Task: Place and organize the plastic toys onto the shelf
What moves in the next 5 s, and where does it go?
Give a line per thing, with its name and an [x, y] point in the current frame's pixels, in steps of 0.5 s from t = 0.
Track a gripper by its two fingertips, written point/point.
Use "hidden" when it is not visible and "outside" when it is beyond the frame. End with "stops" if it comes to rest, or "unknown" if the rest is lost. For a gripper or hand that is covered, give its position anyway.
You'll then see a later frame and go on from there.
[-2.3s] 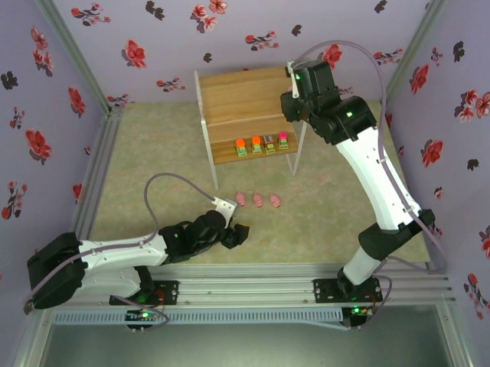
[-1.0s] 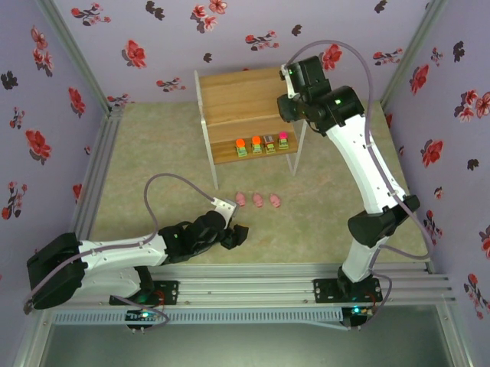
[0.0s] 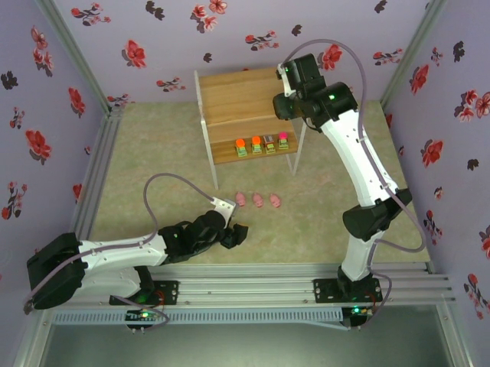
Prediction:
robot's left gripper: [231, 218]/[246, 226] [231, 218]/[246, 226] [231, 218]/[246, 226] [231, 218]/[246, 226] [228, 217]/[243, 224] [222, 213]/[237, 218] [222, 211]/[239, 215] [226, 210]/[242, 214] stops
robot's right gripper: [281, 106]/[292, 103] [280, 107]/[292, 104] [280, 106]/[293, 102] [283, 109]/[297, 105] [283, 127]/[297, 123] [287, 154]/[300, 151] [289, 178]/[301, 176] [283, 192]/[295, 190] [278, 199]/[292, 198] [274, 202]/[288, 200] [272, 205]/[286, 203]

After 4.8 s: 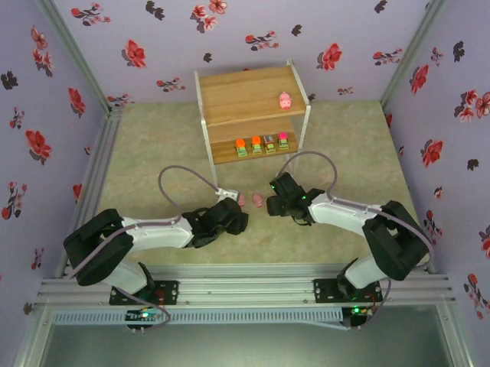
robot's left gripper: [227, 212]/[244, 216] [227, 213]/[243, 216] [227, 213]/[243, 216] [227, 213]/[243, 216] [227, 212]/[243, 215] [227, 212]/[243, 215] [227, 211]/[242, 215] [231, 208]/[247, 212] [234, 205]/[250, 211] [232, 200]/[248, 207] [227, 197]/[243, 205]
robot's right gripper: [273, 205]/[287, 203] [270, 203]/[284, 201] [270, 203]/[280, 201] [271, 203]/[279, 201] [272, 202]/[278, 201] [276, 201]/[282, 200] [282, 199]/[288, 198] [287, 197]/[293, 196] [289, 185]/[295, 184] [287, 172]/[293, 171] [285, 154]/[291, 153]

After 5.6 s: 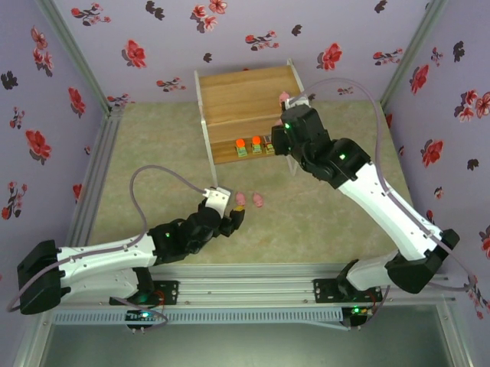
pink toy pig: [280, 126] hidden hidden hidden hidden hidden hidden hidden hidden [271, 104] [271, 104]
robot's right gripper: [278, 131]/[285, 131] [270, 116]/[278, 115] [267, 108]/[275, 107] [269, 106]/[278, 106] [267, 107]/[275, 106] [267, 105]/[277, 105] [265, 105]/[277, 104] [265, 107]/[278, 106] [265, 108]/[279, 107] [273, 109]/[288, 108] [279, 123]/[295, 121]

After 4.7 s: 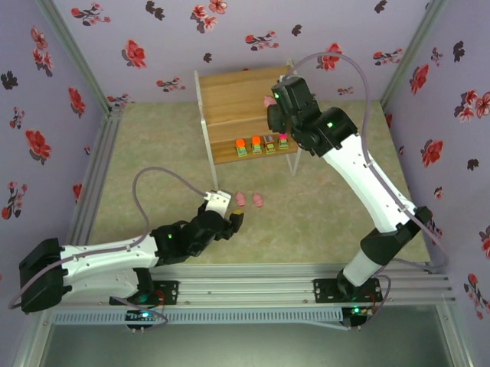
robot's left gripper: [223, 202]/[240, 210] [224, 200]/[242, 206] [227, 199]/[245, 204] [231, 198]/[249, 201] [231, 198]/[249, 199] [229, 198]/[247, 197] [228, 199]/[245, 197] [232, 200]/[248, 198] [233, 199]/[248, 197] [234, 198]/[249, 196] [232, 202]/[246, 200]
robot's right gripper: [275, 114]/[291, 113] [283, 130]/[299, 129] [287, 157]/[301, 156] [287, 176]/[299, 174] [286, 191]/[298, 190] [284, 198]/[295, 197] stops

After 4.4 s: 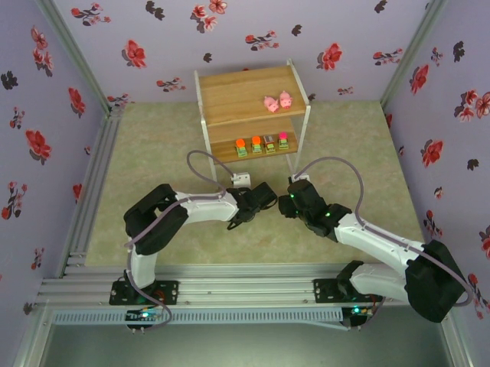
robot's left gripper: [234, 198]/[249, 196] [232, 202]/[246, 200] [234, 200]/[247, 198] [234, 200]/[246, 198] [235, 200]/[244, 199] [236, 199]/[243, 199] [235, 194]/[242, 194] [236, 192]/[244, 192] [243, 182]/[251, 182] [249, 155]/[257, 155] [245, 127]/[254, 127]

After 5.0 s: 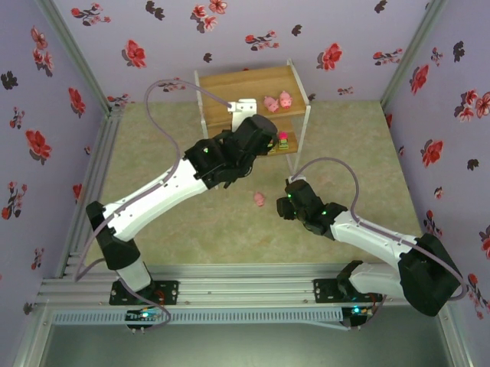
robot's left gripper: [245, 127]/[254, 126] [243, 109]/[252, 108] [249, 105]/[258, 105] [246, 104]/[255, 103] [248, 104]/[258, 103] [248, 105]/[258, 104] stops

